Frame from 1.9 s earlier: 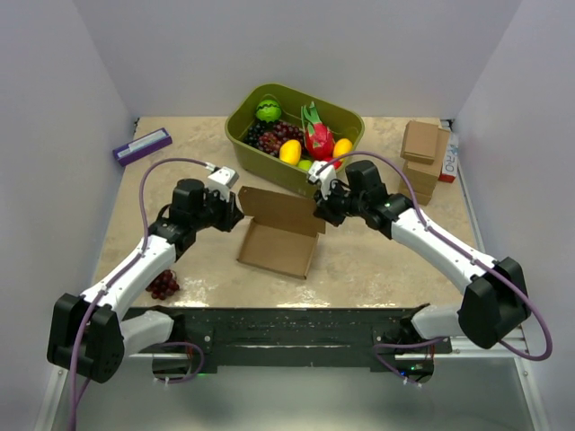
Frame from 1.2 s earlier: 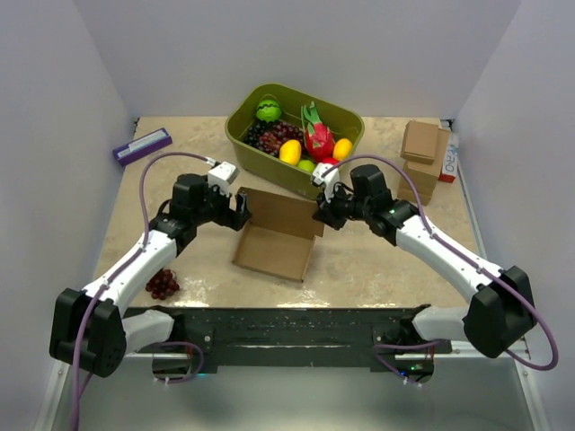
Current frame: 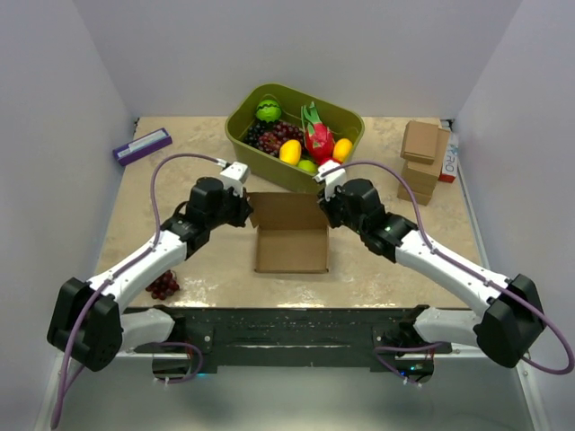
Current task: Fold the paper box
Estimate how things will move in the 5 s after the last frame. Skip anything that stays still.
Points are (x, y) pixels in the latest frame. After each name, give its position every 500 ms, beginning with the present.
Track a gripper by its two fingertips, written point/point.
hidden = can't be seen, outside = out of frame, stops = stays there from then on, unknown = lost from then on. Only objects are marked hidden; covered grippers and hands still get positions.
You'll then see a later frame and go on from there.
brown cardboard box: (290, 233) (295, 227) (297, 230) (296, 234) (296, 228) (305, 220) (310, 230) (312, 234) (314, 245) (313, 251) (313, 254)
robot's left gripper: (252, 208)/(252, 208) (255, 207)/(255, 207) (258, 208)/(258, 208) (257, 210)/(257, 210) (260, 202)/(260, 203) (274, 192)/(274, 192) (278, 206)/(278, 206) (281, 217)/(281, 217) (284, 226)/(284, 226) (281, 229)/(282, 229) (279, 233)/(279, 233)
robot's right gripper: (322, 205)/(324, 204) (324, 204)/(341, 198) (330, 202)/(348, 194) (331, 205)/(338, 200) (332, 201)/(333, 201) (341, 200)/(341, 200) (344, 212)/(344, 212) (346, 222)/(346, 222) (335, 233)/(353, 234) (332, 252)/(351, 249) (331, 248)/(347, 244)

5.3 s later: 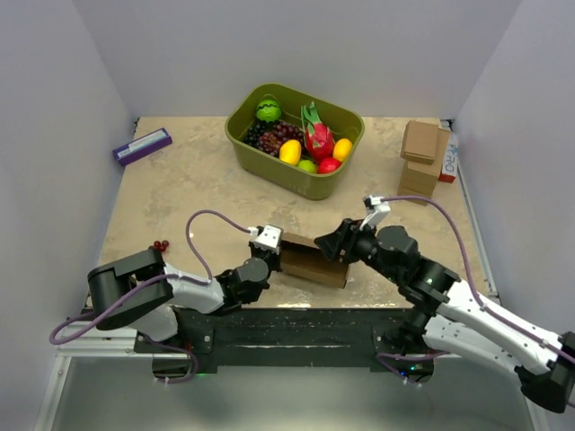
robot's left gripper: (280, 237)/(281, 237) (263, 254)/(280, 262) (257, 261)/(277, 272) (275, 238)/(291, 244) (279, 248)/(293, 253) (281, 255)/(286, 257) (270, 248)/(288, 255) (272, 257)/(285, 262) (245, 211)/(269, 218) (224, 207)/(249, 213) (224, 209)/(250, 215)
robot's right gripper: (315, 240)/(329, 237) (317, 263)/(329, 263) (318, 261)/(331, 263) (319, 259)/(333, 261) (319, 259)/(332, 261) (319, 259)/(332, 262) (319, 260)/(333, 262) (318, 260)/(335, 262) (286, 268)/(306, 256) (285, 294)/(303, 277) (302, 286)/(310, 278)

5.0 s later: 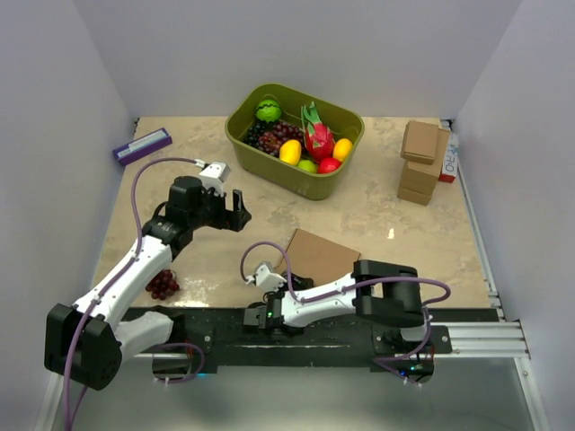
brown cardboard box: (319, 265) (317, 259) (300, 258) (296, 257) (296, 252) (294, 252) stops
robot's left gripper: (224, 209)/(250, 215) (225, 208)/(250, 216) (224, 205)/(249, 213) (233, 203)/(255, 217) (244, 210)/(260, 228) (249, 217)/(263, 230) (253, 223)/(261, 230) (257, 224)/(260, 227) stops
robot's right gripper: (302, 285)/(310, 278) (306, 278)/(307, 277) (294, 270)/(294, 269) (291, 252)/(292, 251) (295, 235)/(295, 234) (289, 236)/(290, 235) (287, 236)/(287, 236) (298, 239)/(312, 225) (317, 255)/(330, 250) (323, 263)/(335, 260) (326, 259)/(333, 257)

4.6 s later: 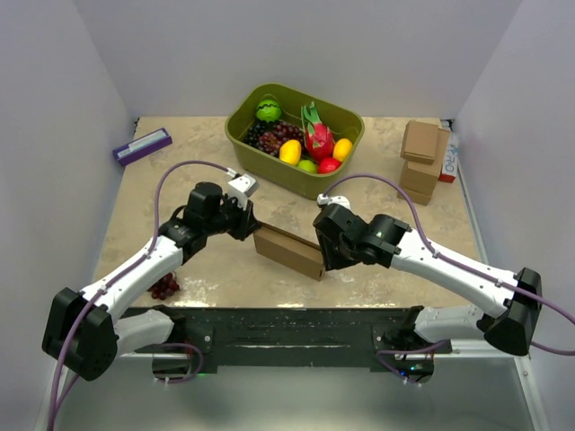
robot's left gripper: (258, 223)/(260, 225) (258, 223)/(260, 225) (258, 224)/(260, 225) (257, 224)/(259, 225) (255, 223)/(256, 224) (255, 223)/(256, 224) (255, 224)/(256, 224) (255, 224)/(256, 224) (255, 224)/(256, 224) (249, 221)/(266, 233) (243, 223)/(257, 231)
robot's right gripper: (325, 263)/(337, 259) (327, 259)/(332, 257) (329, 255)/(330, 255) (329, 252)/(329, 252) (326, 248)/(326, 248) (326, 244)/(326, 244) stops

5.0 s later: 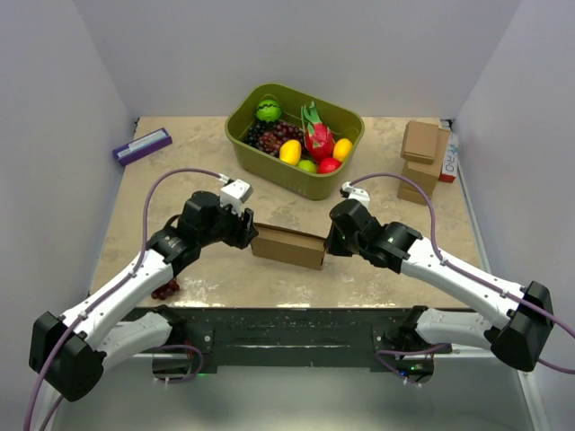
robot's left gripper: (244, 224)/(257, 232) (250, 227)/(255, 231) (247, 226)/(254, 230) (244, 211)/(257, 217) (248, 218)/(259, 222) (246, 226)/(257, 228) (246, 226)/(256, 228) (246, 227)/(256, 229) (246, 227)/(256, 229) (246, 227)/(255, 229) (238, 228)/(259, 231)
robot's right gripper: (326, 244)/(326, 244) (325, 243)/(325, 243) (324, 243)/(324, 243) (324, 243)/(324, 243) (324, 243)/(324, 243) (323, 243)/(324, 243) (313, 246)/(331, 247) (311, 232)/(330, 236) (318, 238)/(330, 241) stops

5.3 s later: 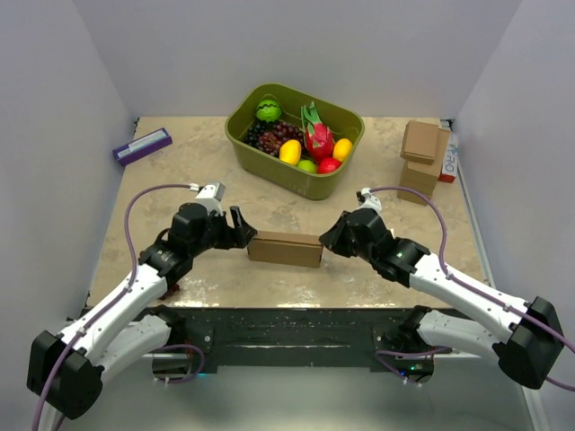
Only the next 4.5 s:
robot's left gripper: (234, 229)/(255, 230) (237, 233)/(251, 233) (246, 236)/(249, 235) stops
robot's right gripper: (322, 239)/(324, 240) (322, 239)/(324, 240) (323, 239)/(324, 240) (325, 241)/(325, 241) (327, 245)/(327, 245) (325, 250)/(333, 252) (324, 255)/(336, 258) (317, 255)/(331, 259) stops

